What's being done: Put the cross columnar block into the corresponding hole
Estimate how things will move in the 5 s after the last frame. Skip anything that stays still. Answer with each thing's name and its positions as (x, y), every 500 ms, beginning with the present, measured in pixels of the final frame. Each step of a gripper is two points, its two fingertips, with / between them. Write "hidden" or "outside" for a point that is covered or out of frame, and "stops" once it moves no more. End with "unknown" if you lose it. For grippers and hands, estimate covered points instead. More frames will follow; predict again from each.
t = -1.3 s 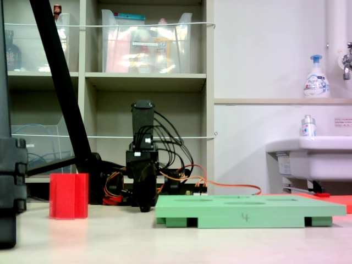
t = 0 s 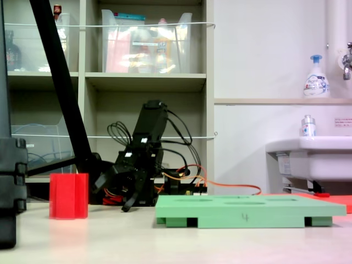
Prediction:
red cross-shaped columnar block: (69, 196) (69, 196) (69, 196) (69, 196) (69, 196) (71, 195) (72, 195) (89, 175) (138, 152) (197, 156) (216, 172)
gripper: (127, 236)/(132, 220) (128, 213)/(142, 212) (121, 164)/(140, 156) (110, 162)/(121, 161) (105, 172)/(109, 180) (105, 179)/(107, 190) (104, 185)/(105, 194) (108, 172)/(111, 177) (137, 150)/(165, 145) (174, 154)/(208, 154) (189, 169)/(222, 170)

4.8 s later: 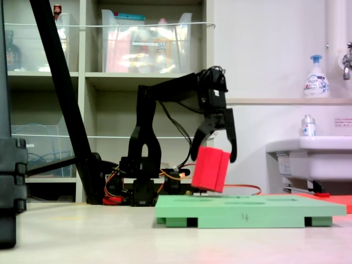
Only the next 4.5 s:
red cross-shaped columnar block: (211, 169) (224, 175) (233, 175) (233, 182) (233, 188) (232, 194) stops
gripper: (184, 163)/(216, 165) (197, 169)/(230, 170) (203, 170)/(236, 170) (205, 175)/(238, 176) (205, 180)/(238, 181) (186, 161)/(239, 160) (148, 120)/(189, 92) (148, 185)/(159, 169) (148, 235)/(153, 216) (147, 236)/(151, 218)

